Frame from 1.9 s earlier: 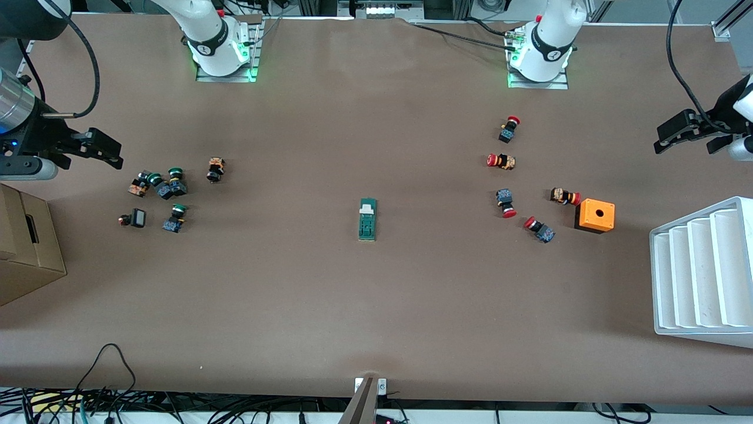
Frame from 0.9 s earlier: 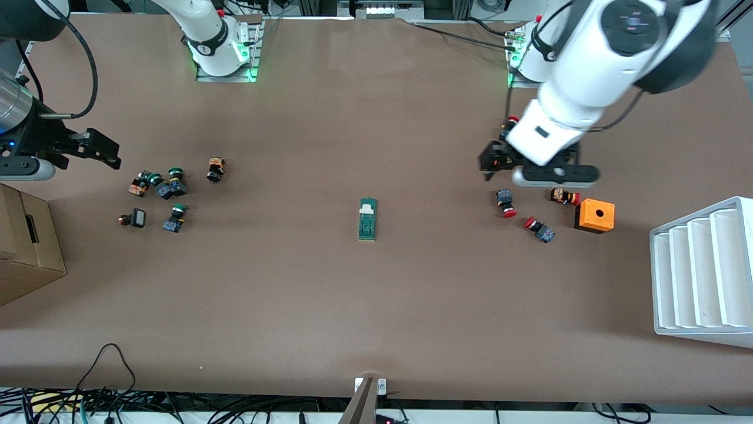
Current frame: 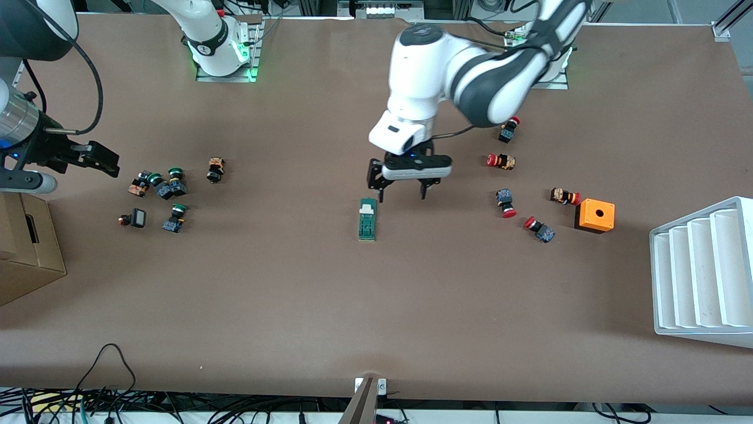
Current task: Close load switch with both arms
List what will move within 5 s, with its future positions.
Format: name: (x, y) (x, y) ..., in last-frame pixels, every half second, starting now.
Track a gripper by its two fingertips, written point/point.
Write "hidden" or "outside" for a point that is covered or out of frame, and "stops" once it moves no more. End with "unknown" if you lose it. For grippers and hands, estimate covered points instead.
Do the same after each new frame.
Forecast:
robot's left gripper: (382, 200)/(420, 197) (357, 202)/(392, 200) (358, 211)/(392, 211) (358, 210)/(389, 210) (353, 209)/(384, 208) (351, 210)/(380, 211) (359, 215)/(377, 215) stops
robot's right gripper: (68, 169)/(115, 173) (95, 179)/(139, 180) (145, 205)/(180, 213) (216, 230)/(244, 249) (275, 234)/(296, 260) (328, 227)/(344, 254) (364, 213)/(374, 233) (363, 212)/(369, 227) (363, 205)/(369, 220) stops

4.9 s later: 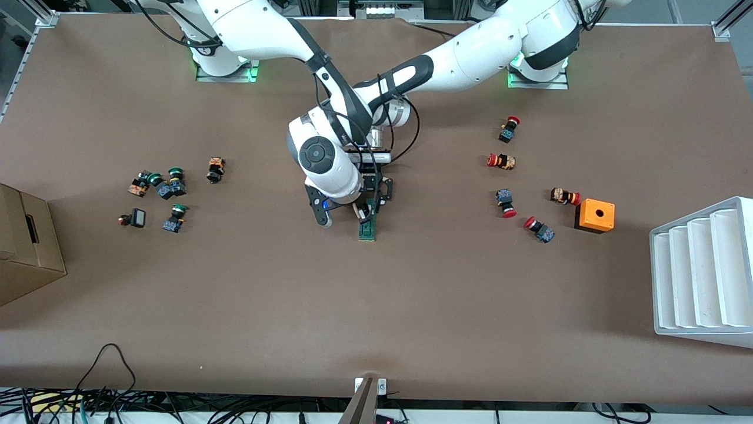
white lever of the green load switch: hidden hidden hidden (366, 219) (366, 221) (366, 224) (366, 229) (366, 233) stops
robot's right gripper: (362, 202)/(368, 216) (364, 204)/(369, 216) (364, 206)/(367, 213) (360, 217)/(363, 225) (362, 218)/(365, 226) (369, 219)/(372, 227) (369, 221)/(372, 229) (369, 224)/(371, 231) (369, 225)/(371, 234) (366, 233)/(369, 243) (361, 235)/(365, 250)

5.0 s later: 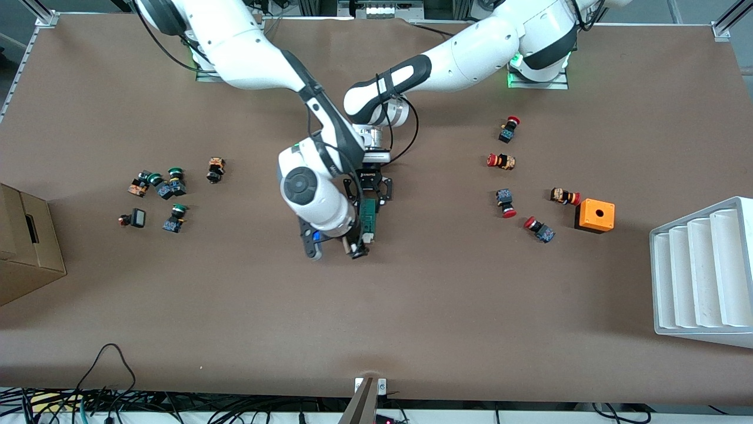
robot's left gripper: (360, 215)/(376, 215) (360, 215)/(376, 215) (346, 213)/(376, 213) (345, 215)/(375, 215) (346, 215)/(377, 214) (345, 205)/(378, 203) (351, 190)/(386, 188) (379, 190)/(420, 192) (442, 198)/(487, 200) (500, 186)/(546, 187) (581, 168)/(629, 170)
robot's right gripper: (359, 235)/(364, 251) (283, 220)/(302, 249) (180, 177)/(211, 195) (113, 147)/(153, 150) (102, 153)/(145, 152) (92, 155)/(136, 153) (96, 164)/(141, 161) (86, 161)/(133, 158) stops

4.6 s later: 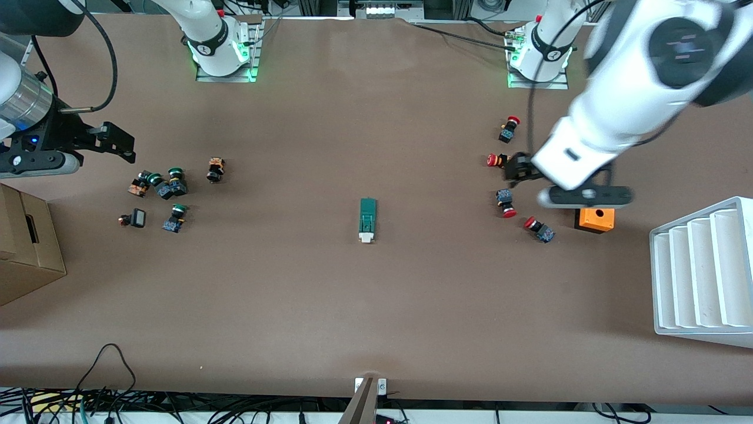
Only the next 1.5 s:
robot's left gripper: (511, 183)/(557, 184) (590, 166)/(637, 168) (643, 153)/(693, 154) (672, 152)/(721, 153)

